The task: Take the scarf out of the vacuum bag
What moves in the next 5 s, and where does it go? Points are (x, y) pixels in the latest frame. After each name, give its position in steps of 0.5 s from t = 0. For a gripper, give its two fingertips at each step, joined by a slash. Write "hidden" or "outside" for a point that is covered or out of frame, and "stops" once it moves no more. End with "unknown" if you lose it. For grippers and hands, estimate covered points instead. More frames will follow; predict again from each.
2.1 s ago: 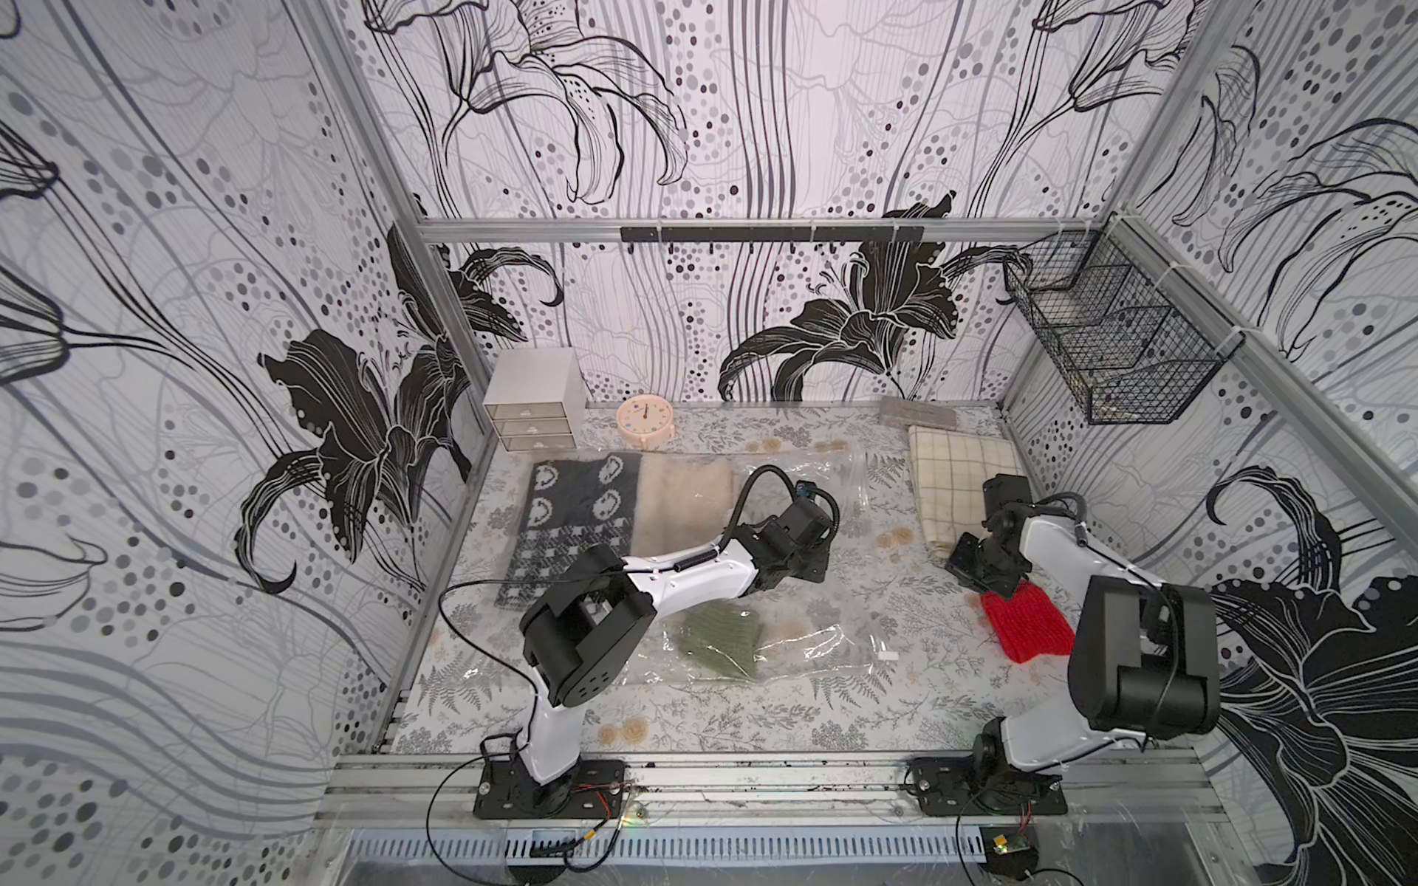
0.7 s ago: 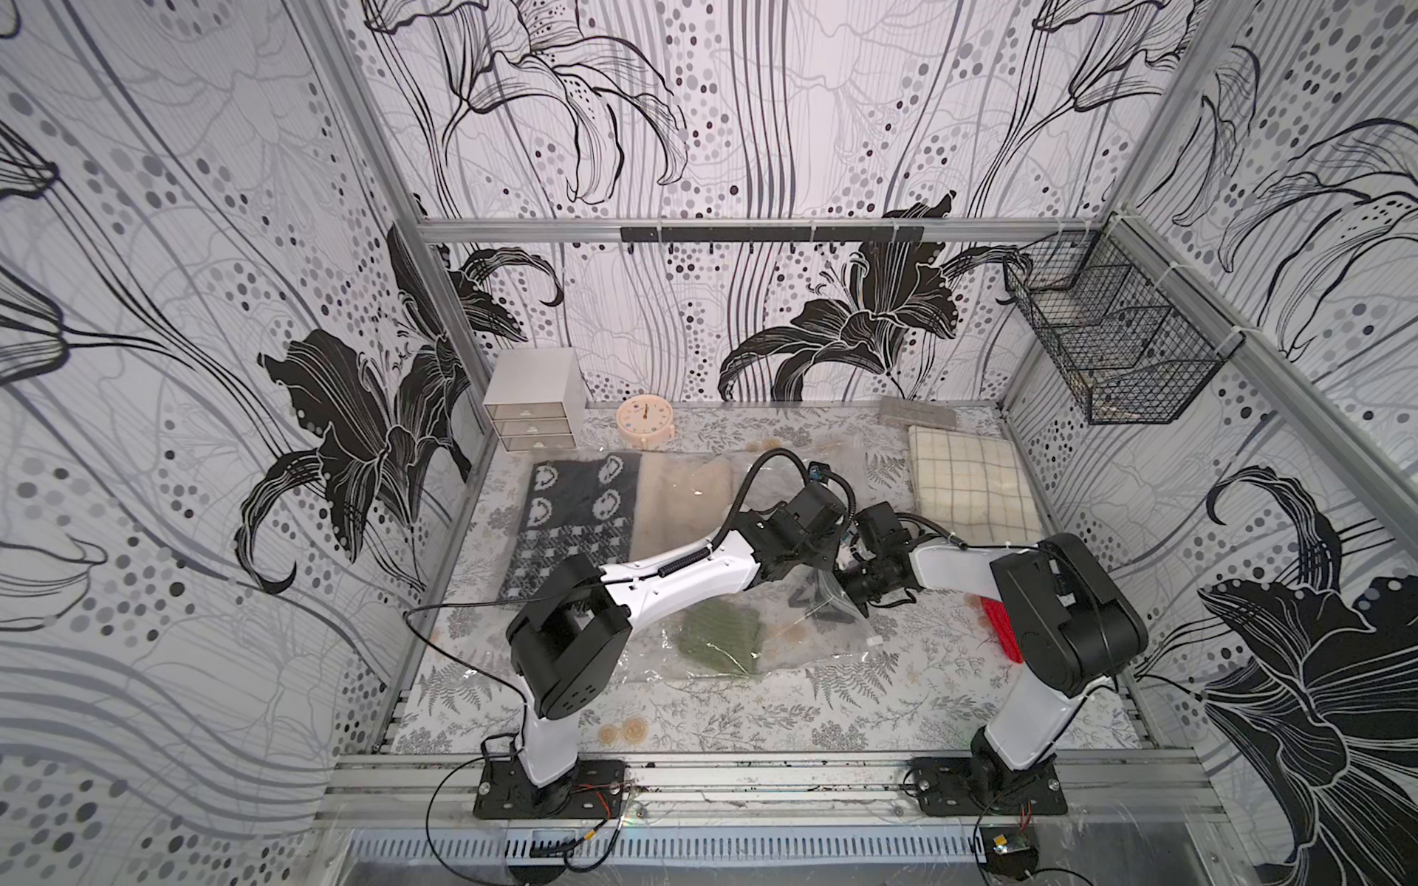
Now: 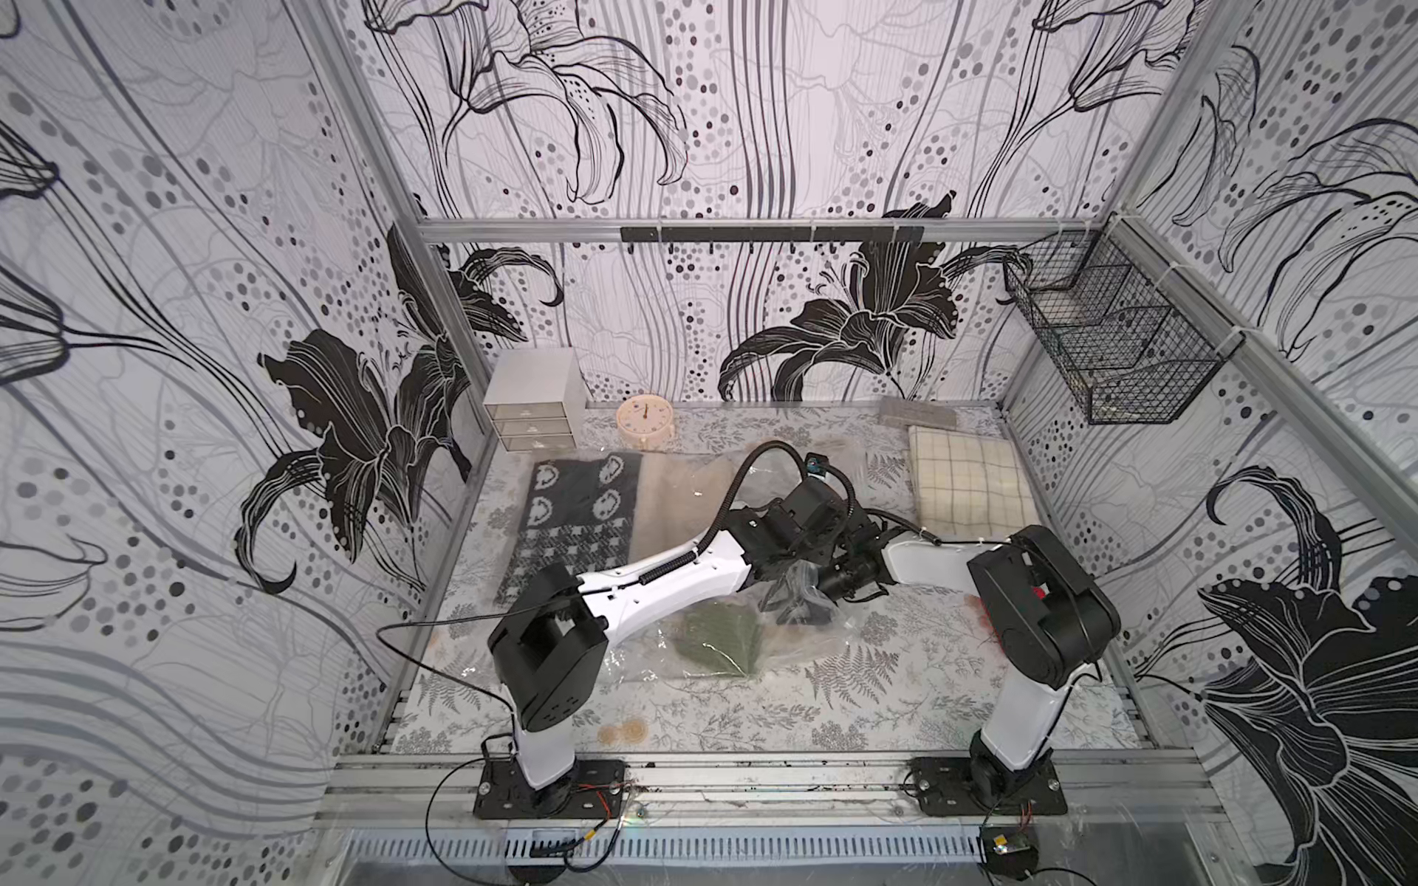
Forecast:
green folded scarf: (716, 638) (713, 638) (711, 640) (709, 642) (729, 640) (749, 638) (770, 627) (791, 614) (830, 595) (849, 596) (851, 600)
robot's left gripper: (817, 525)/(819, 526) (814, 526)/(816, 526) (805, 528)/(807, 528) (799, 532)/(801, 532) (803, 539)/(805, 540) (829, 535)/(830, 536) (832, 533)/(834, 533) (832, 537)/(834, 537) (831, 546)/(833, 547) (832, 569)/(834, 569) (833, 575)/(835, 576)
robot's right gripper: (760, 609)/(776, 622) (753, 621)/(772, 634) (747, 624)/(766, 636) (745, 628)/(745, 628) (747, 633)/(747, 633) (781, 627)/(781, 627) (797, 611)/(797, 611) (823, 597)/(823, 597) (874, 588)/(874, 588) (880, 626)/(880, 626) (860, 590)/(885, 602)

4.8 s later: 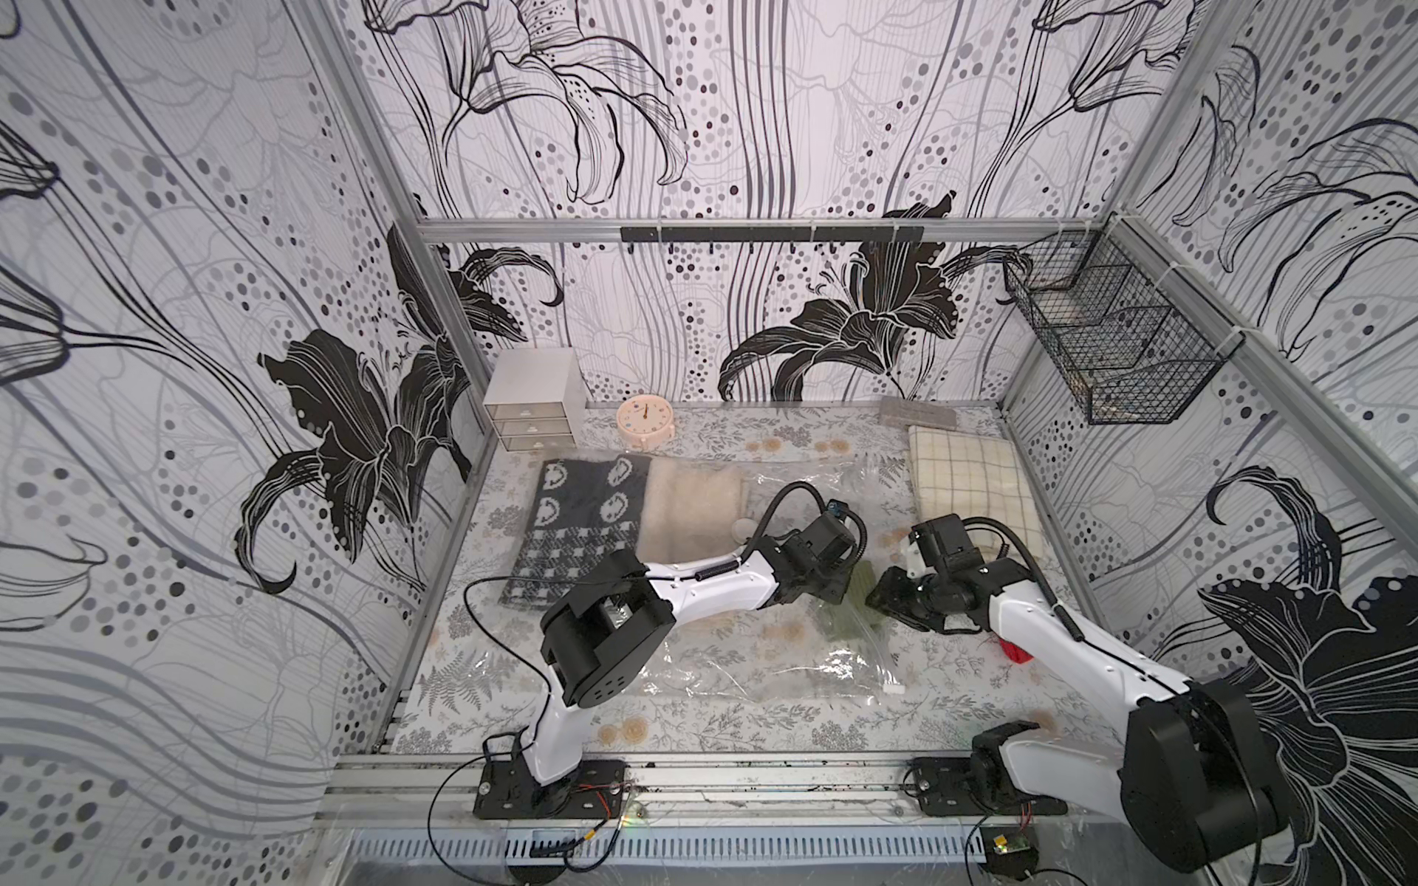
green folded scarf: (849, 600) (852, 600) (852, 601) (851, 603) (873, 606) (925, 612) (940, 615) (942, 614) (942, 615) (951, 615) (964, 614)
robot's left gripper: (834, 573)/(835, 574) (832, 577)/(833, 578) (831, 578)/(832, 579) (827, 579)/(829, 579) (819, 568)/(820, 568) (818, 565)/(819, 566) (819, 557)/(821, 558) stops
robot's right gripper: (866, 603)/(886, 612) (858, 590)/(883, 603) (846, 597)/(870, 609) (846, 600)/(847, 600) (883, 610)/(884, 611) (953, 620)/(954, 621) (942, 599)/(981, 618) (927, 582)/(927, 582) (902, 611)/(902, 611) (931, 624)/(931, 624) (919, 594)/(930, 600)

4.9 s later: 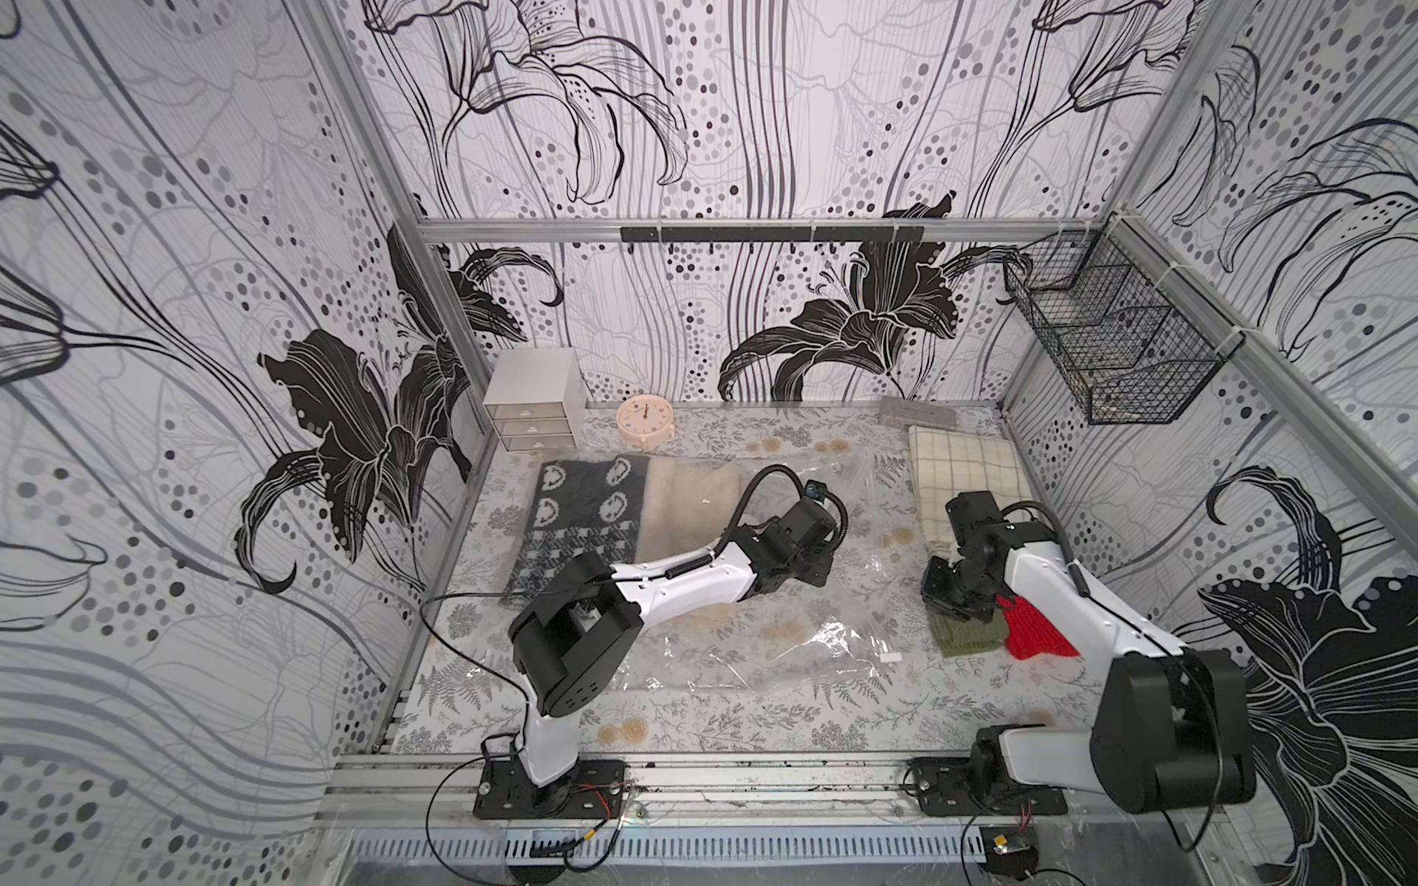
beige folded scarf: (687, 527) (687, 527) (687, 527) (687, 527) (689, 525) (689, 525) (690, 525) (691, 526) (689, 529) (696, 542) (704, 558)
robot's left gripper: (812, 549)/(814, 549) (820, 539)/(822, 540) (830, 527)/(832, 528) (830, 519)/(832, 520) (829, 516)/(831, 516) (830, 511)/(832, 512) (831, 508)/(833, 508) (832, 505)/(834, 506) (831, 507)/(833, 508) (831, 509)/(833, 509) (819, 504)/(821, 505)
robot's right gripper: (928, 608)/(934, 611) (864, 553)/(876, 562) (814, 568)/(825, 576) (778, 566)/(790, 576) (787, 560)/(805, 570) (769, 553)/(785, 563) (743, 545)/(758, 556) (718, 538)/(732, 549) (715, 549)/(716, 550) (725, 561)/(726, 562) (735, 570)/(736, 571)

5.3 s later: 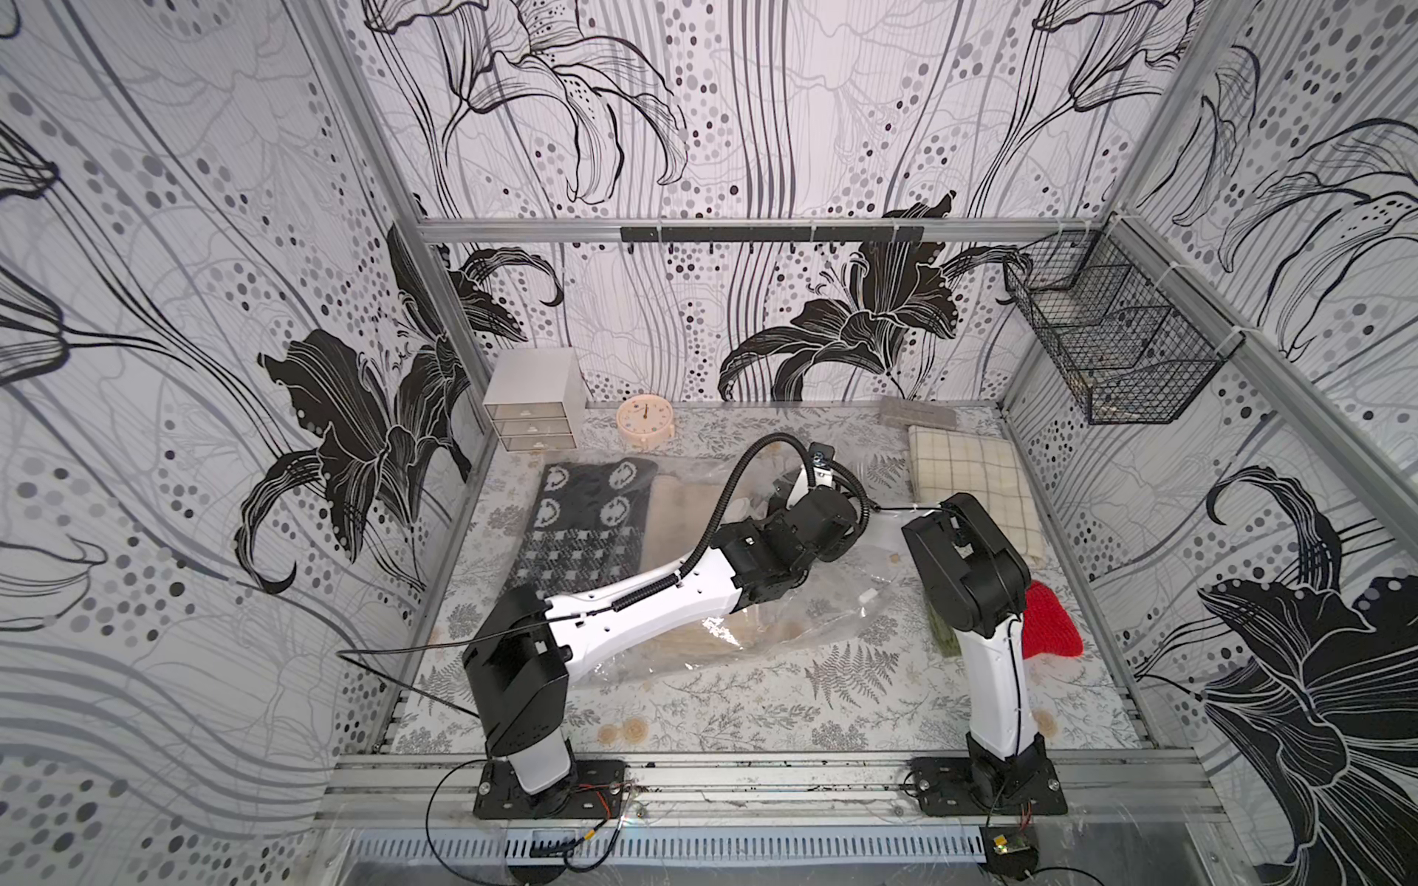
beige folded scarf: (702, 563) (712, 563) (725, 564) (733, 565) (731, 564) (730, 563) (733, 563) (745, 564) (757, 565) (766, 565) (776, 565)
robot's left gripper: (818, 504)/(820, 505) (820, 511)/(822, 512) (828, 522)/(830, 522) (834, 523)/(836, 524) (835, 521)/(837, 522) (792, 522)/(793, 523) stops
robot's right gripper: (733, 570)/(735, 571) (740, 576)/(741, 577) (762, 570)/(763, 570) (777, 575)/(778, 576) (791, 578)/(793, 579) (762, 571)/(764, 571) (758, 571)/(760, 571) (777, 575)/(779, 576) (794, 566)/(795, 567) (807, 562)/(809, 563) (807, 548)/(808, 549)

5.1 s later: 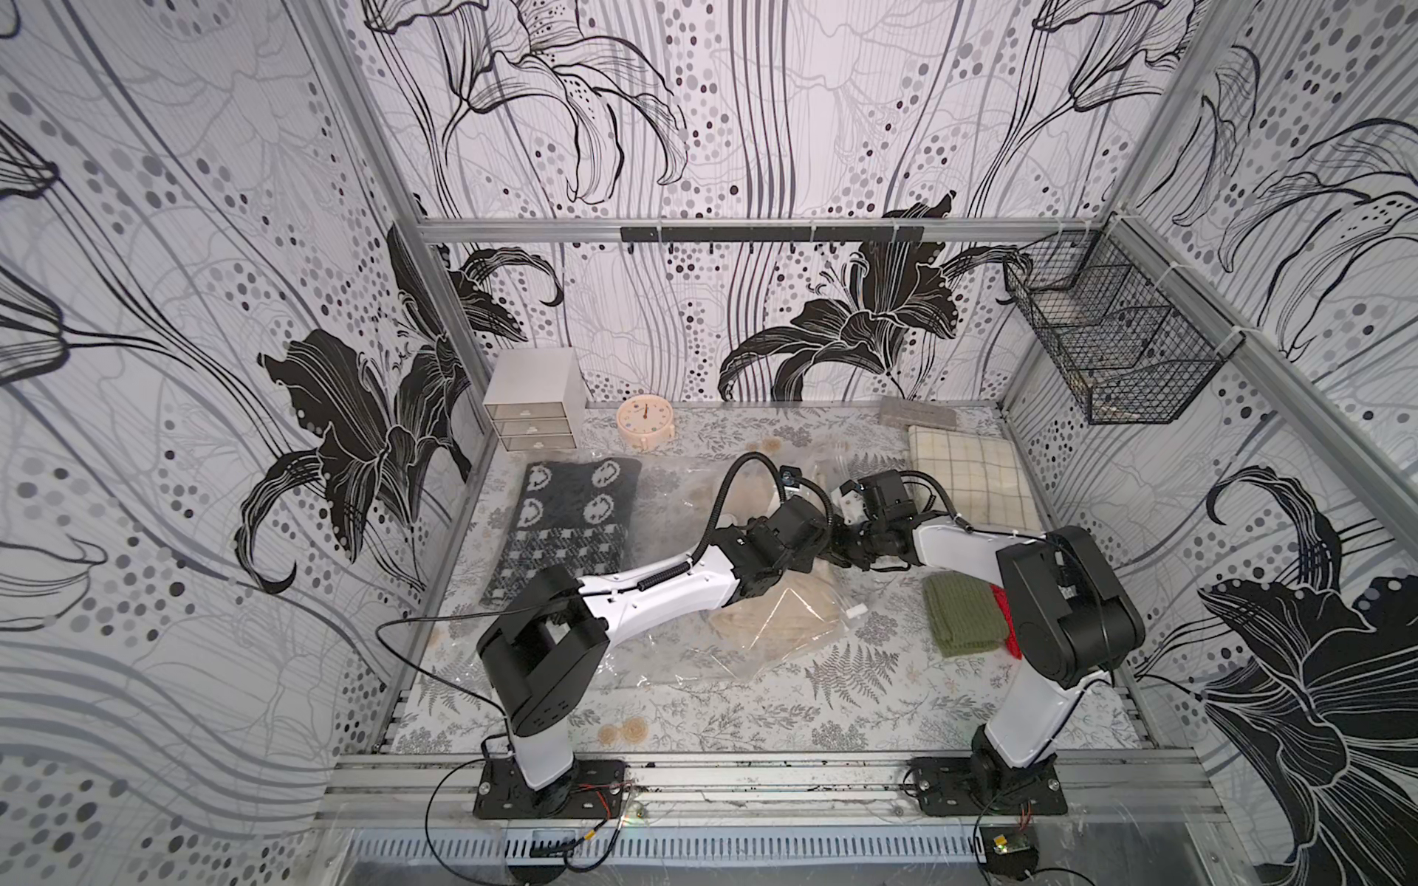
robot's right gripper: (808, 550)/(809, 550) (813, 573)/(814, 574) (816, 579)/(818, 579) (816, 578)/(818, 579) (817, 578)/(818, 578) (817, 578)/(818, 578) (817, 578)/(818, 578) (817, 578)/(818, 579) (835, 567)/(836, 568) (833, 563)/(835, 564) (829, 531)/(830, 532)

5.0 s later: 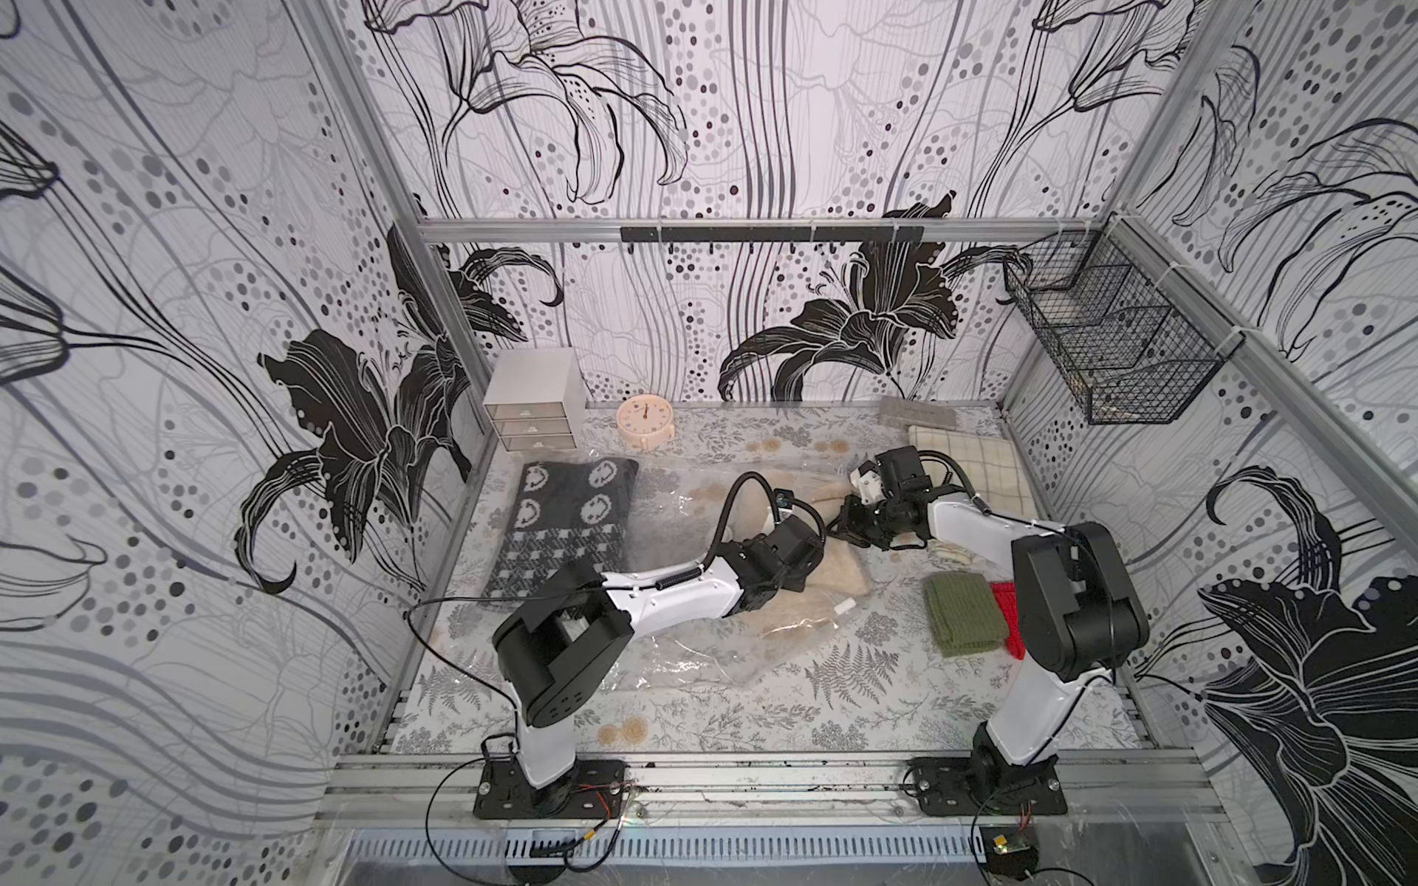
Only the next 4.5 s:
beige folded scarf: (802, 556) (811, 556) (829, 554) (833, 554) (833, 554) (822, 554) (798, 552) (804, 549) (828, 548) (842, 547)
black and grey patterned scarf: (563, 532) (563, 532) (563, 532) (563, 532) (563, 532) (554, 532) (529, 534) stops
clear plastic vacuum bag: (658, 571) (658, 571) (660, 571) (660, 571) (659, 571) (649, 571) (627, 574) stops
robot's left gripper: (781, 553)/(783, 553) (781, 552)/(783, 552) (784, 543)/(786, 543) (784, 535)/(786, 536) (778, 527)/(780, 527) (754, 530)/(756, 530) (734, 537)/(735, 537) stops
robot's right gripper: (828, 531)/(830, 532) (844, 547)/(846, 547) (867, 555)/(869, 555) (868, 558)/(870, 559) (872, 559)/(874, 560) (856, 559)/(857, 560) (830, 553)/(832, 553) (841, 552)/(843, 552) (868, 551)/(870, 551) (878, 552)/(880, 553)

